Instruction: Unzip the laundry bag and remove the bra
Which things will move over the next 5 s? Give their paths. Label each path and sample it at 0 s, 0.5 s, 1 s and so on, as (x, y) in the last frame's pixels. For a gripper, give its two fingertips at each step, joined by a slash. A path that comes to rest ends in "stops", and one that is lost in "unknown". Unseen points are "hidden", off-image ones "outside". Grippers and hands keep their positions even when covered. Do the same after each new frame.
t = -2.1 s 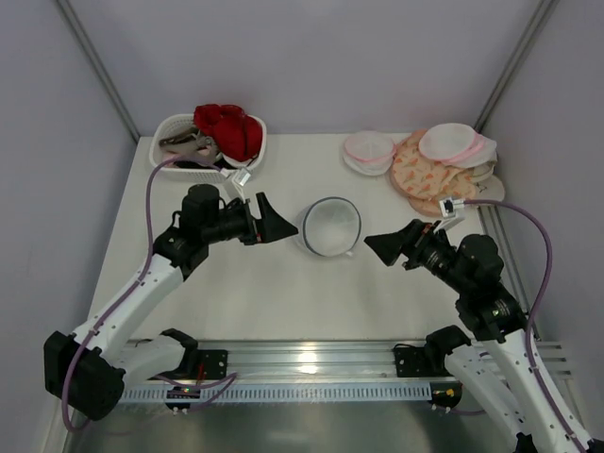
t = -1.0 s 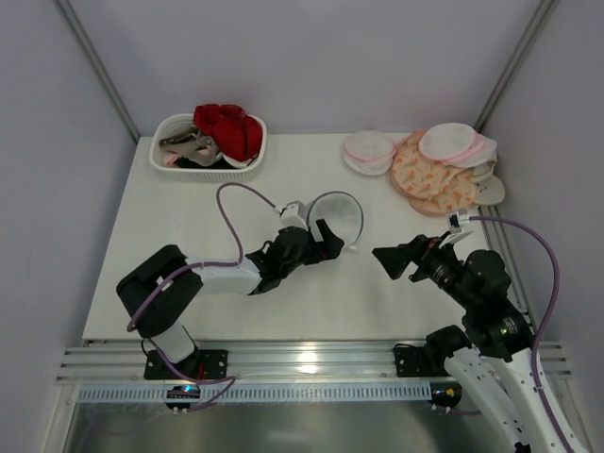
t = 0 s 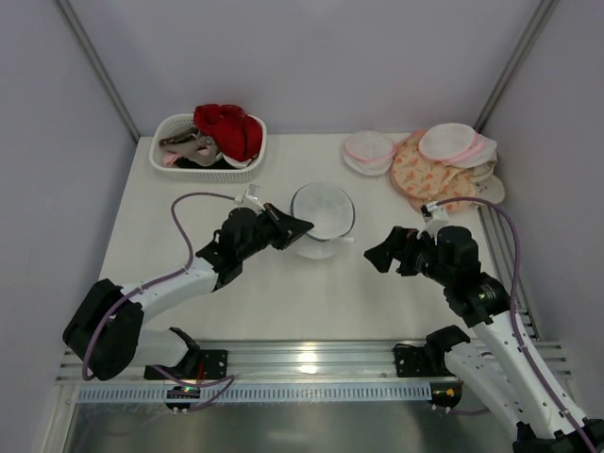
white mesh laundry bag: (322, 220) (320, 239) (323, 240) (320, 240) (320, 240) (317, 241) (308, 243) (318, 233) (327, 241) (331, 244) (333, 245)
robot's left gripper: (312, 225)/(312, 225) (310, 235)/(310, 235) (311, 235)/(311, 235) (309, 236)/(309, 236) (309, 235)/(309, 235) (309, 236)/(309, 236) (305, 245)/(305, 244) (311, 227)/(311, 227) (317, 234)/(317, 234) (318, 233)/(318, 233) (315, 234)/(315, 215)
robot's right gripper: (366, 253)/(391, 253) (347, 266)/(363, 262) (337, 261)/(349, 258) (331, 249)/(334, 249) (328, 252)/(335, 250) (339, 253)/(339, 253) (370, 255)/(370, 255) (371, 260)/(379, 259) (350, 261)/(369, 257) (352, 259)/(353, 259) (359, 257)/(359, 257)

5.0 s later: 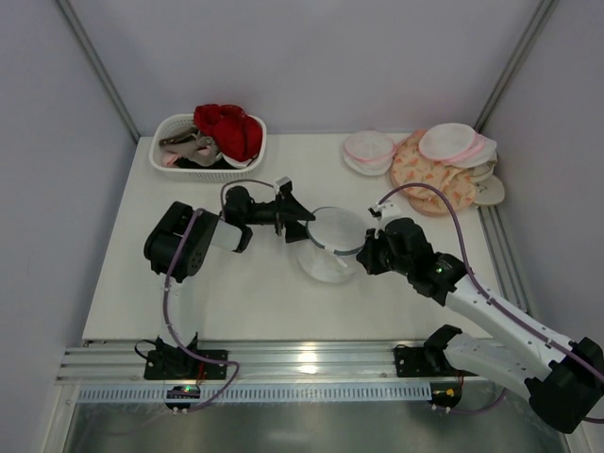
white mesh laundry bag: (333, 244) (337, 246) (329, 268) (326, 274) (322, 273) (318, 267) (319, 255) (332, 242) (330, 252) (324, 260) (324, 263)
robot's left gripper: (316, 234)/(315, 218) (300, 220)/(316, 208) (303, 278)/(324, 266) (304, 280)/(323, 262) (309, 269)/(317, 260) (304, 256)/(304, 256) (310, 250)/(310, 250) (321, 230)/(326, 229) (291, 243)/(312, 232) (295, 280)/(315, 263) (314, 267)/(317, 264)
robot's right gripper: (358, 257)/(359, 257) (361, 259)/(361, 259) (332, 270)/(332, 270) (322, 283)/(323, 283) (320, 288)/(320, 288) (327, 289)/(327, 289) (344, 280)/(344, 280) (351, 269)/(352, 269) (337, 273)/(337, 273) (320, 280)/(320, 280) (320, 287)/(320, 286)

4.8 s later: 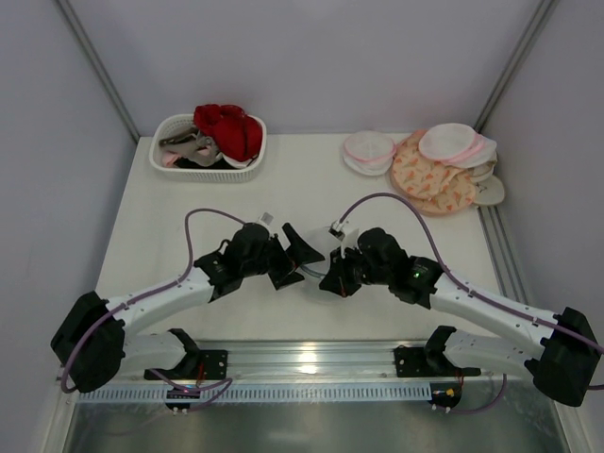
white mesh laundry bag: (326, 263) (321, 262) (322, 257) (335, 248) (338, 240) (337, 249) (336, 260) (338, 263) (337, 259) (333, 253) (336, 249)
robot's left gripper: (304, 276)/(323, 257) (315, 264)/(316, 263) (313, 256)/(313, 256) (316, 256)/(316, 256) (329, 235)/(337, 233) (292, 236)/(317, 227) (302, 266)/(324, 251) (332, 259)/(333, 258) (326, 254)/(327, 254) (326, 251)/(326, 251) (330, 256)/(331, 256)
robot's right gripper: (321, 285)/(321, 285) (322, 287)/(322, 287) (338, 286)/(338, 286) (372, 263)/(372, 263) (372, 260)/(373, 260) (349, 268)/(349, 268) (325, 288)/(326, 288) (326, 284)/(327, 284) (332, 287)/(332, 286) (351, 279)/(351, 279) (369, 263)/(369, 263)

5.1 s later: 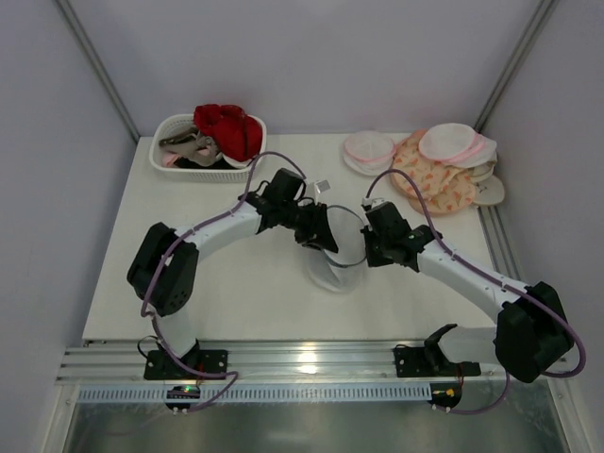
white mesh laundry bag: (337, 248) (338, 236) (329, 252) (329, 254) (327, 252) (322, 247) (323, 247) (329, 251) stops
robot's left gripper: (334, 252)/(338, 251) (322, 219)/(343, 212) (290, 253)/(314, 242) (303, 263)/(325, 249) (323, 258)/(323, 258) (320, 255)/(321, 255) (306, 261)/(328, 247) (289, 255)/(313, 241) (271, 260)/(296, 247) (258, 265)/(282, 251) (254, 268)/(278, 254)
robot's right gripper: (369, 259)/(369, 259) (360, 251)/(361, 251) (329, 272)/(330, 272) (323, 277)/(323, 277) (327, 276)/(328, 275) (337, 271)/(337, 271) (348, 272)/(349, 272) (369, 265)/(373, 264) (354, 256)/(389, 248) (310, 241)/(334, 231) (308, 237)/(316, 233)

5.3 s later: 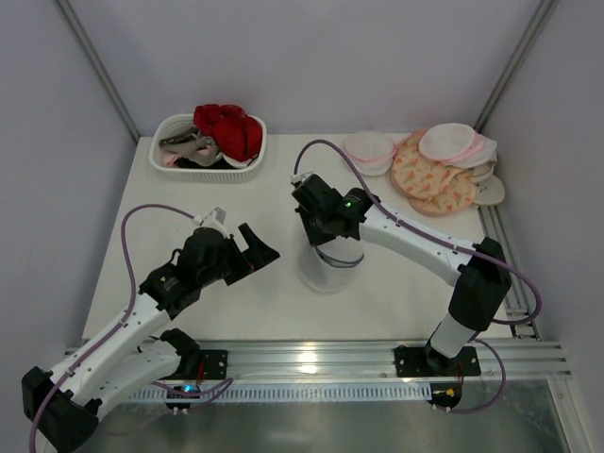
white mesh laundry bag: (330, 253) (332, 253) (343, 258) (349, 260) (346, 264) (341, 269) (340, 270) (341, 269) (342, 268) stops
black bra: hidden (323, 244) (325, 244) (326, 245) (322, 249) (316, 256) (313, 260) (313, 258) (314, 252) (315, 250) (325, 241)
robot's left gripper: (253, 267)/(277, 253) (256, 269)/(280, 255) (284, 226)/(309, 216) (327, 223)/(354, 226) (320, 239)/(347, 244) (306, 261)/(333, 265) (303, 273)/(325, 276) (305, 265)/(326, 268) (306, 257)/(327, 258) (315, 260)/(316, 260) (328, 250)/(328, 250)
robot's right gripper: (313, 239)/(314, 239) (337, 228)/(338, 228) (393, 241)/(423, 246) (368, 262)/(390, 266) (358, 271)/(370, 279) (340, 274)/(349, 282) (339, 273)/(345, 278) (341, 275)/(347, 278) (343, 275)/(348, 278) stops

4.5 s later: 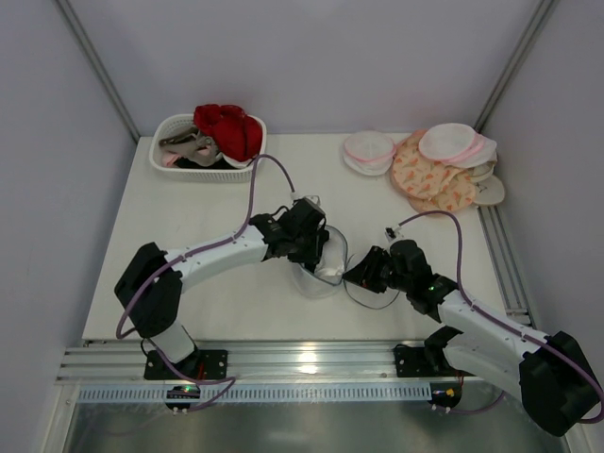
white mesh laundry bag: (342, 268) (345, 265) (338, 261) (333, 262) (330, 262) stops
black bra: (315, 250) (326, 241) (330, 227) (311, 172) (271, 118) (214, 89) (204, 100) (205, 117) stops
robot's left gripper: (316, 260)/(316, 260) (330, 248)/(330, 248) (334, 221)/(334, 221) (335, 181)/(335, 181) (271, 102)/(271, 102) (205, 88)/(205, 88) (202, 111)/(218, 87) (280, 127)/(311, 119) (325, 239)/(352, 259) (322, 257)/(345, 279) (327, 265)/(335, 275)
robot's right gripper: (344, 276)/(348, 278) (345, 278)/(349, 280) (345, 277)/(349, 278) (346, 279)/(350, 280) (348, 282)/(351, 283) (347, 283)/(351, 285) (345, 284)/(349, 285) (347, 278)/(355, 280) (380, 268)/(400, 282) (402, 267)/(422, 284) (406, 270)/(419, 281)

